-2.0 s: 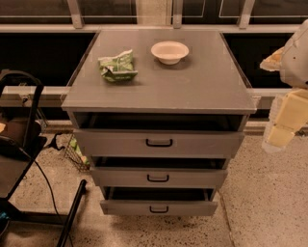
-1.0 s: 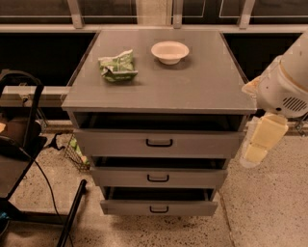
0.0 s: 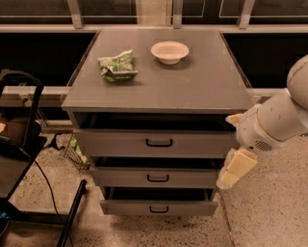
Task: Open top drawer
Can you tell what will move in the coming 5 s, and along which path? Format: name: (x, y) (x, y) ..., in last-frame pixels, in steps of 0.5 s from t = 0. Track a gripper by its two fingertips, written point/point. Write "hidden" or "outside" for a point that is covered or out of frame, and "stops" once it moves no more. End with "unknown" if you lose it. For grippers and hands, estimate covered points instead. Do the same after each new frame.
robot gripper: (226, 119)/(221, 186) (225, 120)/(219, 186) (219, 128)/(213, 190) (213, 129)/(207, 187) (208, 128)/(202, 182) (203, 124)/(198, 178) (197, 121)/(194, 173) (194, 123)/(193, 175) (194, 125)/(193, 176) (195, 127)/(193, 178) (195, 129)/(194, 179)

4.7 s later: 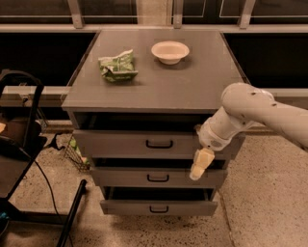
gray drawer with black handle: (159, 137) (159, 138) (159, 141) (159, 143) (159, 143) (159, 142) (159, 143) (159, 145) (159, 150) (159, 158) (159, 158)
robot gripper: (195, 127)/(193, 178) (195, 130)/(194, 179) (196, 134)/(196, 183) (197, 137)/(198, 186) (197, 137)/(197, 185) (197, 134)/(198, 177) (198, 134)/(198, 175) (198, 137)/(199, 177) (200, 141)/(200, 182) (202, 148)/(202, 191) (201, 148)/(202, 191)

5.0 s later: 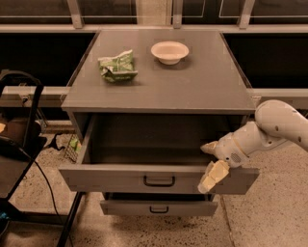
robot gripper: (201, 148)/(202, 191) (200, 144)/(201, 190) (205, 136)/(205, 184) (209, 131)/(209, 174) (208, 135)/(208, 162) (207, 140)/(208, 149) (205, 145)/(207, 149) (205, 148)/(206, 152) (202, 148)/(204, 152) (199, 147)/(200, 152) (196, 151)/(198, 155)

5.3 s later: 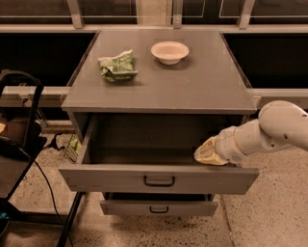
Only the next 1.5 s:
gray drawer with black handle: (159, 158) (159, 158) (159, 162) (159, 165)
robot gripper: (194, 154)/(196, 159) (194, 158)/(196, 163) (196, 164)/(198, 169) (197, 169)/(200, 174)

